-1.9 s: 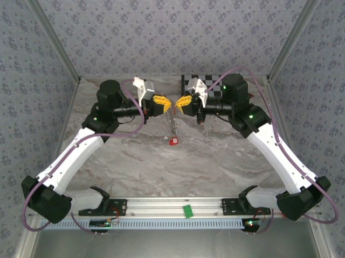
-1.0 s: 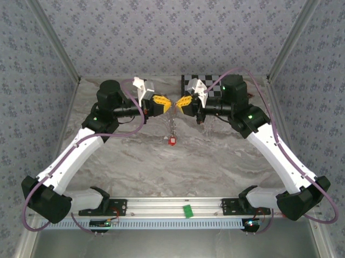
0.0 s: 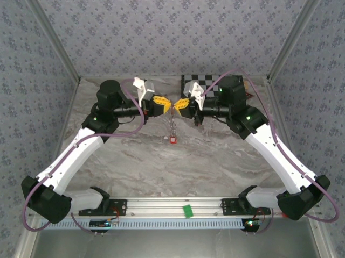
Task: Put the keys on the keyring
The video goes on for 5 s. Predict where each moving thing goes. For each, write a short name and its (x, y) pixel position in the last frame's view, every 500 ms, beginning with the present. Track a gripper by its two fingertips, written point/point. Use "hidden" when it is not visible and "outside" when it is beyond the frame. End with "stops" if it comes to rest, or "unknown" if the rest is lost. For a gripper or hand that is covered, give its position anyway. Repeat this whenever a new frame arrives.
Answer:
metal keyring plate with red tags: (171, 117) (171, 117) (171, 117) (172, 111) (172, 105) (172, 102) (172, 99) (173, 101) stops
key with red tag: (173, 110) (173, 111) (174, 112) (175, 105) (175, 97) (176, 93) stops
robot's left gripper: (170, 103)/(170, 103) (170, 103)/(170, 103) (171, 100)/(171, 101) (169, 94)/(169, 94) (172, 86)/(172, 86) (172, 82)/(172, 83) stops
robot's right gripper: (175, 107)/(175, 107) (174, 109)/(174, 109) (176, 108)/(176, 108) (176, 111)/(180, 103) (187, 88)/(192, 84) (178, 81)/(180, 80) (176, 83)/(177, 81) (175, 85)/(176, 83) (175, 85)/(175, 84) stops

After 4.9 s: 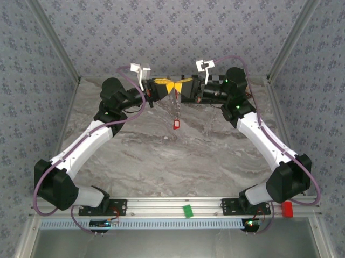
metal keyring plate with red tags: (174, 101) (176, 104) (180, 104) (176, 115) (174, 121) (175, 123) (175, 124) (175, 123) (175, 121) (176, 117) (177, 113)
key with red tag: (176, 94) (178, 96) (183, 98) (179, 110) (178, 114) (177, 115) (177, 115) (177, 115) (177, 114) (179, 110) (180, 106)
robot's left gripper: (173, 83)/(173, 83) (171, 83)/(174, 87) (164, 83)/(167, 87) (166, 96)/(168, 100) (168, 105)/(170, 110) (170, 108)/(172, 112) (170, 108)/(172, 111) (172, 110)/(172, 111) (174, 109)/(174, 109) (176, 98)/(176, 98) (176, 97)/(176, 97)
robot's right gripper: (174, 85)/(174, 85) (177, 88)/(177, 88) (182, 91)/(182, 91) (179, 106)/(179, 106) (177, 108)/(177, 108) (175, 110)/(175, 110) (174, 111)/(174, 111) (175, 110)/(175, 110) (177, 109)/(179, 105) (183, 95)/(185, 91) (182, 96)/(184, 93)

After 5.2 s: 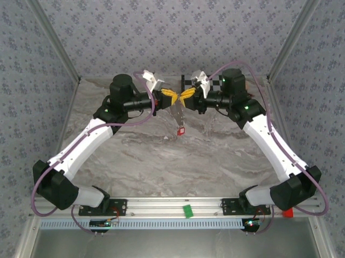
metal keyring plate with red tags: (177, 111) (174, 110) (177, 109) (176, 109) (173, 110) (173, 110) (173, 110) (174, 111) (175, 113) (176, 116) (174, 127)
key with red tag: (181, 104) (180, 102) (180, 104) (180, 102) (178, 103) (178, 103) (178, 103) (179, 104) (180, 107) (181, 109) (179, 119)
robot's left gripper: (176, 96)/(177, 96) (175, 94)/(175, 94) (175, 94)/(175, 94) (174, 93)/(175, 93) (174, 93)/(174, 93) (174, 93)/(174, 93) (174, 93)/(174, 93) (174, 92)/(174, 93) (173, 92)/(174, 94) (167, 101)/(169, 104) (166, 109)/(168, 112)
robot's right gripper: (180, 99)/(181, 96) (181, 102)/(183, 99) (183, 92)/(186, 88) (179, 92)/(182, 88) (178, 93)/(181, 89) (179, 93)/(182, 88) (179, 93)/(181, 88) (176, 96)/(177, 93) (176, 96)/(176, 96) (178, 101)/(178, 101) (176, 114)/(176, 114)

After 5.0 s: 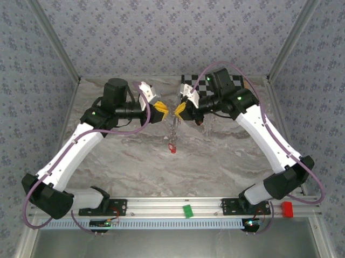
metal keyring plate with red tags: (174, 127) (170, 128) (173, 127) (175, 123) (175, 109) (176, 104) stops
key with red tag: (179, 119) (178, 120) (177, 120) (179, 114) (180, 102) (180, 95) stops
robot's left gripper: (166, 109)/(168, 112) (168, 111)/(169, 114) (171, 114)/(171, 114) (174, 109)/(174, 110) (174, 91)/(174, 91) (174, 88)/(174, 88) stops
robot's right gripper: (176, 114)/(176, 114) (174, 114)/(174, 114) (173, 115)/(173, 115) (179, 107)/(181, 103) (186, 85)/(189, 82) (184, 84)/(185, 82) (180, 87)/(180, 86) (180, 87)/(181, 86) (181, 85)/(182, 83) (180, 86)/(180, 85) (179, 88)/(179, 88)

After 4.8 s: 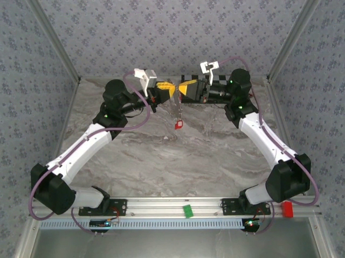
metal keyring plate with red tags: (175, 103) (175, 103) (174, 101) (175, 100) (175, 99) (176, 99) (177, 101) (178, 102) (178, 116) (177, 123) (171, 125)
key with red tag: (180, 95) (180, 96) (179, 96) (179, 94) (180, 93) (180, 92) (181, 93) (181, 94) (182, 107) (182, 113) (181, 116)
robot's left gripper: (174, 86)/(174, 86) (173, 85)/(173, 85) (174, 82)/(174, 82) (173, 78)/(173, 78) (175, 79)/(175, 79) (175, 79)/(175, 79) (175, 78)/(175, 79) (170, 82)/(172, 84) (170, 96)/(172, 99) (170, 103)/(171, 106) (173, 108)/(174, 111)
robot's right gripper: (179, 88)/(180, 87) (179, 89)/(179, 89) (179, 89)/(179, 89) (183, 90)/(184, 89) (186, 81)/(187, 79) (181, 83)/(182, 81) (178, 84)/(178, 84) (180, 87)/(180, 87) (180, 99)/(180, 98) (178, 111)/(178, 111) (177, 112)/(177, 112)

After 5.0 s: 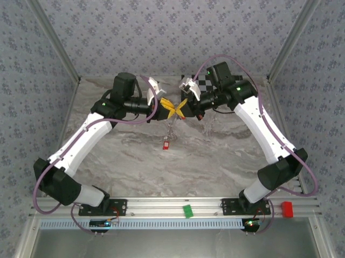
metal keyring plate with red tags: (171, 125) (176, 126) (177, 125) (176, 116) (175, 112) (174, 108) (174, 106) (176, 106) (178, 105) (176, 102) (178, 101)
key with red tag: (181, 116) (182, 117) (182, 117) (181, 109) (181, 103) (181, 97) (181, 94) (181, 94) (181, 95) (182, 97) (182, 94)
robot's left gripper: (173, 108)/(174, 111) (175, 111)/(175, 111) (175, 110)/(175, 110) (176, 103)/(176, 103) (176, 89)/(176, 89) (177, 89)/(177, 89) (176, 89)/(177, 89) (176, 88)/(176, 88) (176, 88)/(176, 88) (176, 84)/(176, 84) (177, 83)/(177, 83)
robot's right gripper: (177, 112)/(177, 112) (177, 112)/(177, 112) (178, 112)/(178, 111) (186, 99)/(188, 97) (188, 85)/(189, 83) (183, 85)/(184, 84) (182, 88)/(183, 87) (182, 88)/(183, 88) (182, 89)/(182, 89) (181, 92)/(181, 92) (181, 92)/(181, 92)

